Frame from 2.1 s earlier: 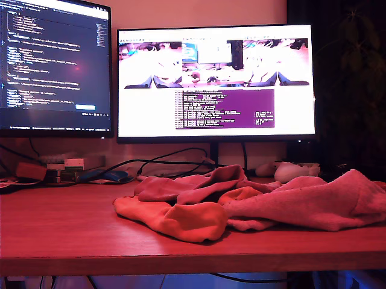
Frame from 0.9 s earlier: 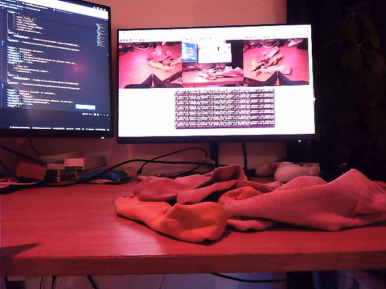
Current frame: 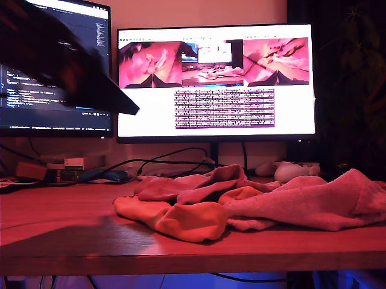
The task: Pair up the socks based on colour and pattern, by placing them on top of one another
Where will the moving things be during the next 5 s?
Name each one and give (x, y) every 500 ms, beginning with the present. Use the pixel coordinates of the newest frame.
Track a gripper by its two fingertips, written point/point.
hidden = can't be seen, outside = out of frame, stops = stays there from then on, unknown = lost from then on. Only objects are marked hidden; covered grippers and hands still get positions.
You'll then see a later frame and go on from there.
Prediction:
dark grey sock: (192, 185) (192, 185) (192, 186) (186, 183) (181, 180) (158, 167) (99, 163) (60, 166) (58, 196) (57, 209) (57, 211)
left gripper: (136, 114)/(139, 110) (165, 167)/(170, 162) (163, 207)/(176, 193) (158, 192)/(168, 182) (154, 178)/(160, 172) (128, 150)/(133, 148) (75, 138)/(80, 136) (47, 143)/(52, 142) (46, 183)/(51, 182) (59, 185)/(68, 185) (81, 165)/(95, 167)

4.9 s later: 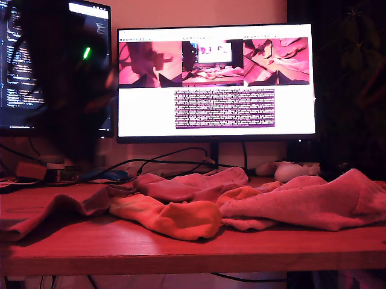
dark grey sock: (57, 211) (57, 211) (57, 211) (55, 211) (51, 211) stops
left gripper: (78, 165)/(93, 167) (101, 170)/(105, 169) (98, 205)/(103, 204) (97, 205)/(101, 203) (92, 193)/(97, 192) (92, 175)/(98, 173) (109, 150)/(113, 148) (142, 136)/(146, 134) (173, 131)/(176, 129) (172, 137)/(176, 135) (174, 148)/(178, 144)

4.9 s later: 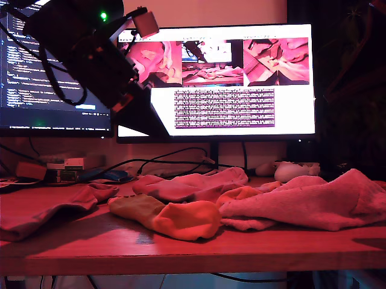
dark grey sock: (181, 191) (181, 191) (181, 191) (181, 191) (180, 191) (182, 168) (157, 136) (126, 125) (71, 92) (48, 120) (45, 152)
left gripper: (169, 140)/(173, 138) (187, 165)/(190, 158) (205, 186)/(209, 173) (219, 193)/(220, 178) (216, 201)/(219, 193) (203, 160)/(207, 157) (159, 104)/(163, 101) (119, 89)/(123, 87) (68, 61)/(73, 59) (47, 74)/(52, 72) (40, 91)/(45, 90)

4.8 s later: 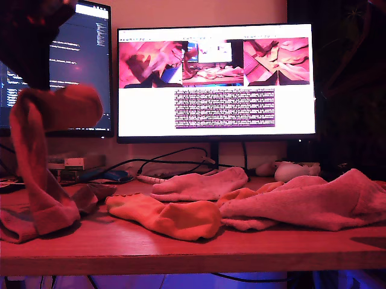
dark grey sock: (48, 154) (38, 147) (28, 140) (20, 130) (18, 111) (36, 135) (57, 173) (64, 190) stops
left gripper: (43, 93)/(49, 92) (32, 87)/(37, 86) (20, 82)/(26, 81) (10, 75)/(15, 74) (3, 65)/(8, 63) (38, 98)/(43, 96) (84, 147)/(89, 146) (99, 173)/(107, 171) (79, 152)/(95, 150) (62, 138)/(72, 136) outside

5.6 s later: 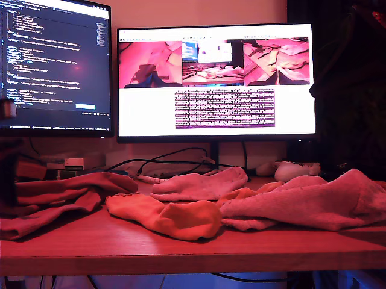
dark grey sock: (48, 212) (55, 214) (56, 216) (52, 218) stops
dark grey sock: (65, 190) (68, 187) (71, 181) (71, 184) (67, 197) stops
light speckled sock: (314, 204) (314, 204) (314, 204) (314, 204) (314, 204) (314, 204) (314, 204) (314, 204) (312, 206) (315, 196) (320, 191)
left gripper: (10, 207)/(16, 206) (15, 195)/(20, 194) (30, 178)/(36, 177) (42, 184)/(47, 182) (33, 190)/(49, 184) (47, 155)/(69, 148) (111, 131)/(117, 129) (149, 117)/(152, 115) stops
right gripper: outside outside outside outside outside outside (367, 124)/(377, 125) (356, 141)/(379, 145) (342, 184)/(374, 191) (336, 177)/(352, 181) (328, 168)/(333, 169)

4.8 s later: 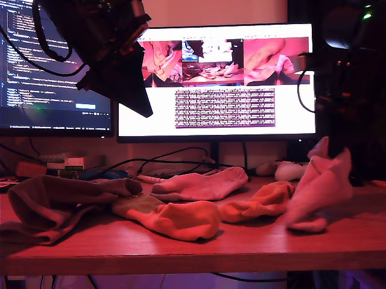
light speckled sock: (320, 187) (320, 197) (317, 197) stops
light speckled sock: (202, 185) (202, 185) (202, 185) (202, 185) (202, 185) (202, 185) (202, 185) (203, 181) (207, 167) (224, 134) (234, 114)
left gripper: (148, 117)/(152, 115) (151, 116)/(154, 113) (151, 115)/(155, 113) (151, 115)/(154, 113) (148, 117)/(151, 115) (153, 138)/(156, 135) (164, 177)/(168, 173) (170, 178)/(175, 174) (185, 142)/(188, 140) (207, 88)/(210, 85) (216, 67)/(219, 64)
right gripper: (331, 158)/(337, 159) (323, 182)/(329, 184) (305, 149)/(314, 148) (286, 120)/(297, 118) (260, 107)/(267, 107) (263, 83)/(267, 83) (301, 54)/(305, 56) (309, 52)/(313, 54) (287, 58)/(292, 59) (248, 73)/(257, 75) (240, 70)/(244, 73)

